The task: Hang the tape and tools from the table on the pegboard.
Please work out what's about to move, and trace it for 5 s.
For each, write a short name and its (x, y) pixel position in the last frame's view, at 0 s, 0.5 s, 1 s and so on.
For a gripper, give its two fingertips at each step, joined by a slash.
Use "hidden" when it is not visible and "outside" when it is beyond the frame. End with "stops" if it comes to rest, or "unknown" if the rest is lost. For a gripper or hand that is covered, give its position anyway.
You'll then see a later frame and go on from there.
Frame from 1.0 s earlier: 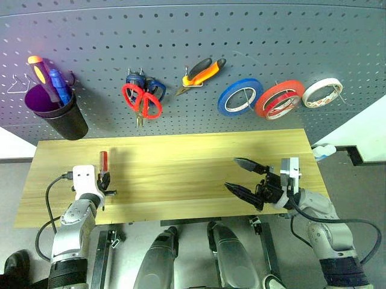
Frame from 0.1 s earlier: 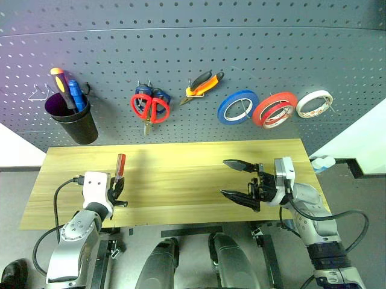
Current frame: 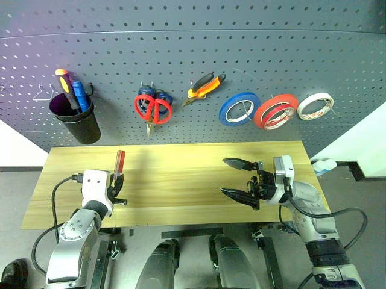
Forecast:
red-handled screwdriver: (119, 170) (118, 151) (106, 121) (74, 80) (55, 72) (60, 64) (59, 63) (76, 79) (75, 96) (86, 121) hidden
left gripper: (113, 174)/(122, 174) (112, 153)/(122, 155) (100, 121)/(112, 124) (67, 79)/(81, 84) (48, 69)/(63, 73) (52, 61)/(68, 66) (51, 60)/(66, 63) (70, 75)/(83, 79) (69, 95)/(82, 92) (55, 84)/(93, 92) (75, 61)/(116, 73)
right gripper: (223, 160)/(220, 189) (222, 153)/(218, 180) (229, 149)/(224, 171) (231, 146)/(226, 167) (218, 146)/(214, 173) (219, 148)/(215, 173) (221, 150)/(216, 175) (222, 151)/(217, 175) (223, 151)/(218, 175) (223, 151)/(218, 174) (222, 147)/(217, 170)

